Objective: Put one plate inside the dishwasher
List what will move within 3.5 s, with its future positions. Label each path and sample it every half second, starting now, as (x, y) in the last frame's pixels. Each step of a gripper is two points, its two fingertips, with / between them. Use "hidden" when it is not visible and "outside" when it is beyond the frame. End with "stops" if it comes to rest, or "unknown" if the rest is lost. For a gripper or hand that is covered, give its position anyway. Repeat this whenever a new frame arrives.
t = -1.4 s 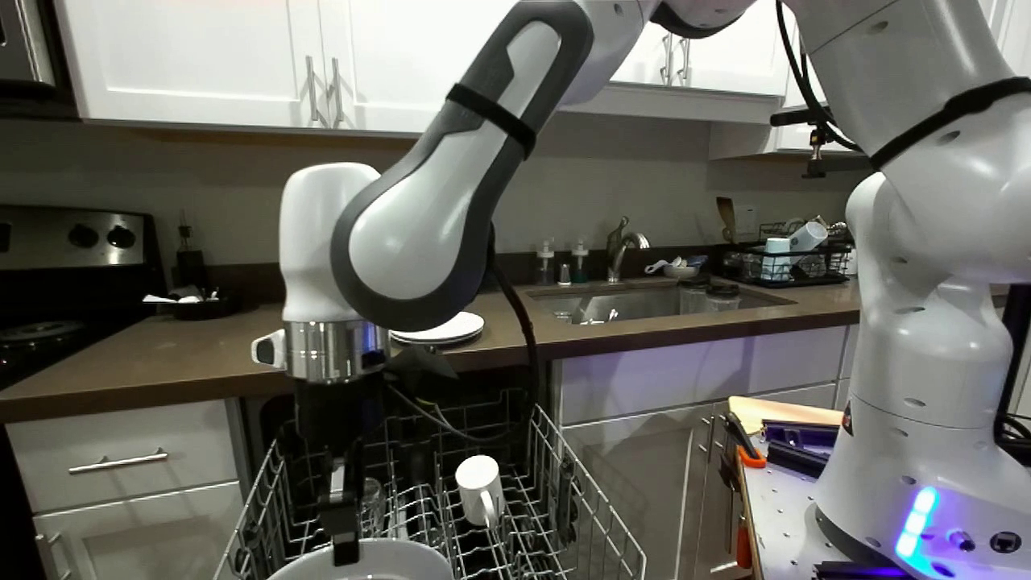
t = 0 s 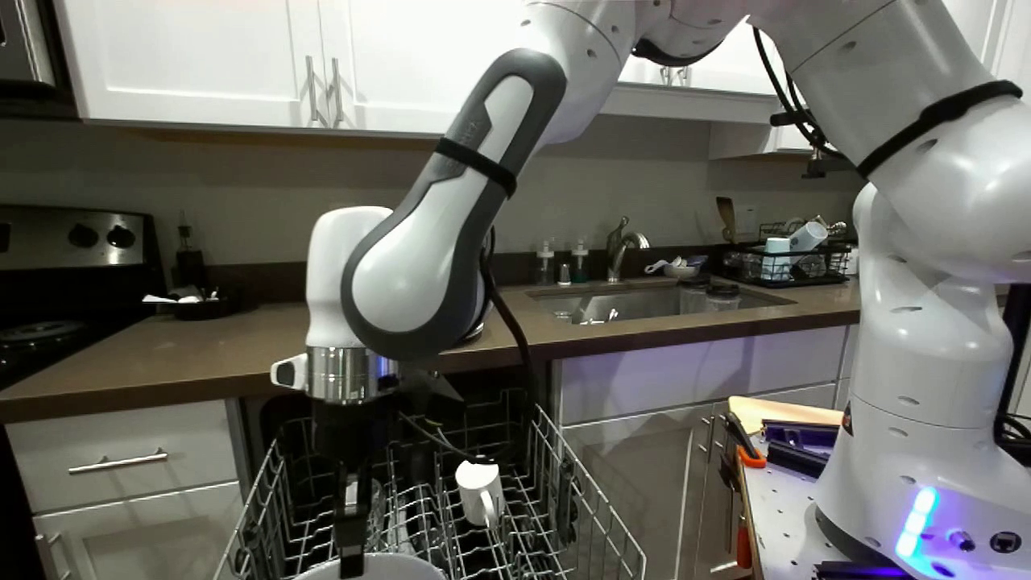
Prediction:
gripper: (352, 570)/(352, 573) outside outside outside outside outside outside (375, 566)/outside

